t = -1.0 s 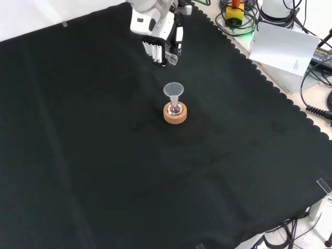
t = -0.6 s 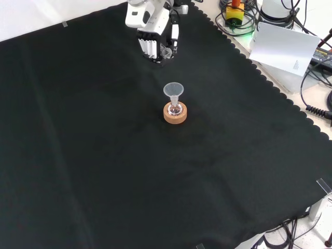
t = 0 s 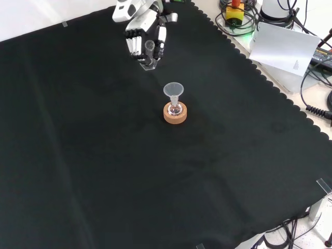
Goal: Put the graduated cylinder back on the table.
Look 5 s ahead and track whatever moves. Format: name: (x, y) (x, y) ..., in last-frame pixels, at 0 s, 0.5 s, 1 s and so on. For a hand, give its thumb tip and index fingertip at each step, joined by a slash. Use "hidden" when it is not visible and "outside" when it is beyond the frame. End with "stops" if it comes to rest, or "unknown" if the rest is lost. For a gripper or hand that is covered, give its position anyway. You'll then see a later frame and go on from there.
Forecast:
clear graduated cylinder: (149, 55) (136, 60) (129, 69) (125, 74) (123, 78) (123, 81) (123, 82) (123, 81) stops
white five-fingered robot hand: (158, 57)/(144, 60) (144, 63)/(130, 66) (136, 73)/(123, 74) (132, 79)/(119, 79) (130, 83)/(118, 83) (130, 86)/(117, 86) (129, 87)/(117, 87) (130, 87)/(118, 86) (130, 86)/(118, 86) stops

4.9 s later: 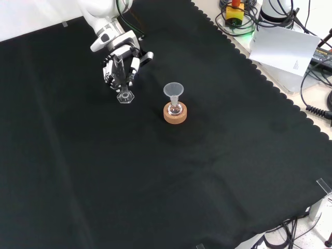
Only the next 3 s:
white five-fingered robot hand: (129, 84)/(116, 85) (129, 85)/(115, 87) (132, 84)/(113, 87) (130, 77)/(103, 81) (128, 70)/(95, 71) (131, 56)/(93, 55) (140, 33)/(100, 29)

